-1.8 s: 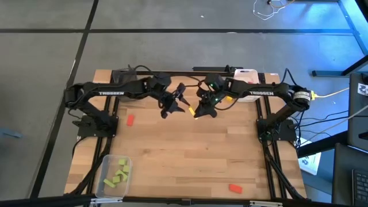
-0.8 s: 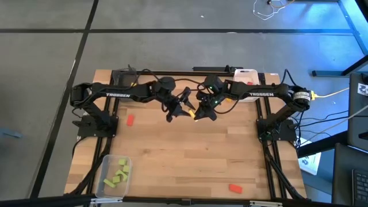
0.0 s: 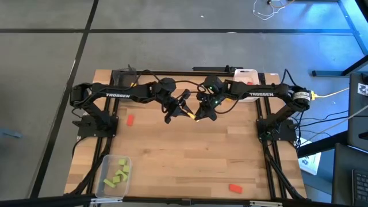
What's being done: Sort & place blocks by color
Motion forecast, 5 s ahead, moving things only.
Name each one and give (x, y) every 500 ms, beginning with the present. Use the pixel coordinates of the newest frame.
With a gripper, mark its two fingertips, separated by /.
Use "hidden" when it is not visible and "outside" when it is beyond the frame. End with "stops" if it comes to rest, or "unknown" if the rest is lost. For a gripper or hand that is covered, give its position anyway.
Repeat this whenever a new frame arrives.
yellow rectangular block: (193, 117) (190, 105) hidden (136, 85) hidden (135, 87) (134, 90) stops
robot's left gripper: (193, 113)/(192, 114) (189, 102)/(188, 104) (152, 74)/(153, 75) (126, 83)/(128, 83) (123, 83)/(126, 84) (123, 82)/(125, 83) (129, 84)/(131, 85) (135, 82)/(137, 83) stops
robot's right gripper: (194, 120)/(194, 118) (194, 115)/(193, 111) (192, 102)/(193, 97) (191, 101)/(191, 96) (191, 102)/(191, 97) (194, 96)/(196, 93) (221, 90)/(226, 89) (226, 97)/(232, 97) (225, 92)/(231, 93) (226, 95)/(231, 96) (217, 97)/(222, 97)

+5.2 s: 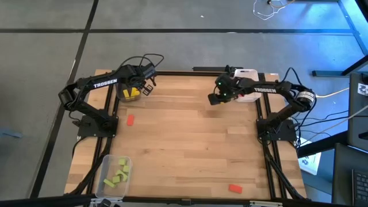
robot's left gripper: (137, 80)/(139, 82) (142, 87)/(144, 89) (146, 88)/(148, 90) stops
robot's right gripper: (214, 102)/(218, 101) (210, 101)/(215, 100) (210, 98)/(211, 98) (204, 95)/(206, 94) (204, 95)/(208, 94) (203, 96)/(207, 95) (205, 89)/(210, 90) (202, 87)/(207, 90) (202, 90)/(208, 93) (217, 92)/(225, 97) (220, 95)/(227, 100)

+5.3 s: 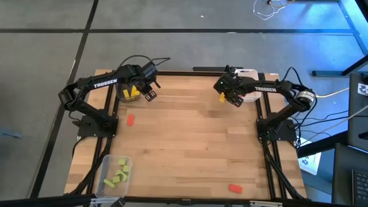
yellow arch block: (223, 98) (223, 98) (223, 98) (222, 98) (222, 99) (217, 94) (204, 89) (188, 84) (186, 87) stops
robot's left gripper: (147, 88)/(149, 90) (147, 88)/(149, 90) (147, 88)/(149, 90) (147, 88)/(149, 90) (147, 88)/(149, 90) (147, 88)/(149, 90) (148, 87)/(150, 89) (160, 75)/(162, 78) (172, 75)/(172, 78) stops
robot's right gripper: (220, 94)/(226, 99) (218, 95)/(225, 100) (219, 95)/(225, 100) (219, 96)/(226, 101) (220, 98)/(224, 100) (213, 97)/(217, 98) (196, 88)/(200, 86) (185, 86)/(187, 83) (184, 90)/(185, 87) stops

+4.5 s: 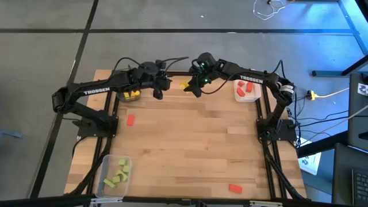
robot's left gripper: (173, 76)/(172, 79) (173, 76)/(172, 79) (172, 76)/(172, 79) (172, 76)/(171, 81) (171, 73)/(170, 81) (171, 73)/(170, 81) (174, 77)/(172, 85) (184, 81)/(182, 88) (187, 81)/(185, 87) (184, 75)/(182, 81) (187, 78)/(185, 84)

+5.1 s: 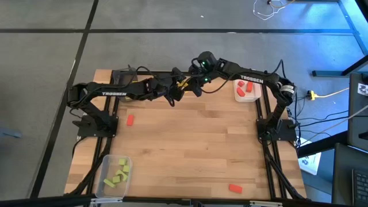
yellow arch block: (185, 85) (185, 84) (185, 83) (179, 79) hidden hidden (134, 85) stops
robot's left gripper: (187, 78)/(185, 83) (187, 79)/(186, 82) (185, 79)/(185, 80) (179, 74)/(179, 75) (149, 64)/(149, 65) (124, 83)/(125, 83) (120, 85)/(122, 86) (119, 85)/(122, 86) (128, 95)/(130, 96) (135, 116)/(138, 117) (134, 127)/(136, 128)
robot's right gripper: (183, 90)/(184, 87) (183, 89)/(183, 87) (182, 89)/(183, 85) (189, 82)/(190, 77) (195, 79)/(197, 74) (195, 79)/(197, 74) (195, 79)/(197, 74) (195, 79)/(197, 74) (198, 83)/(200, 78) (211, 94)/(212, 89) (229, 106)/(230, 102)

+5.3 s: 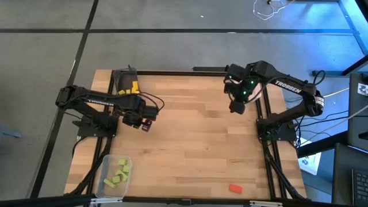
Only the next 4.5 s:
robot's left gripper: (131, 125)/(134, 126) (132, 122)/(134, 124) (133, 121)/(135, 122) (134, 119)/(135, 121) (142, 125)/(144, 127) (142, 127)/(144, 129) (142, 127)/(144, 129) (142, 127)/(144, 129) (143, 125)/(144, 128) (159, 119)/(159, 121)
robot's right gripper: (231, 113)/(232, 109) (240, 134)/(240, 130) (242, 162)/(244, 157) (235, 180)/(236, 174) (240, 193)/(241, 187) (237, 197)/(238, 190) (232, 195)/(234, 189) (231, 190)/(231, 188) (221, 164)/(222, 162) (230, 118)/(232, 117)

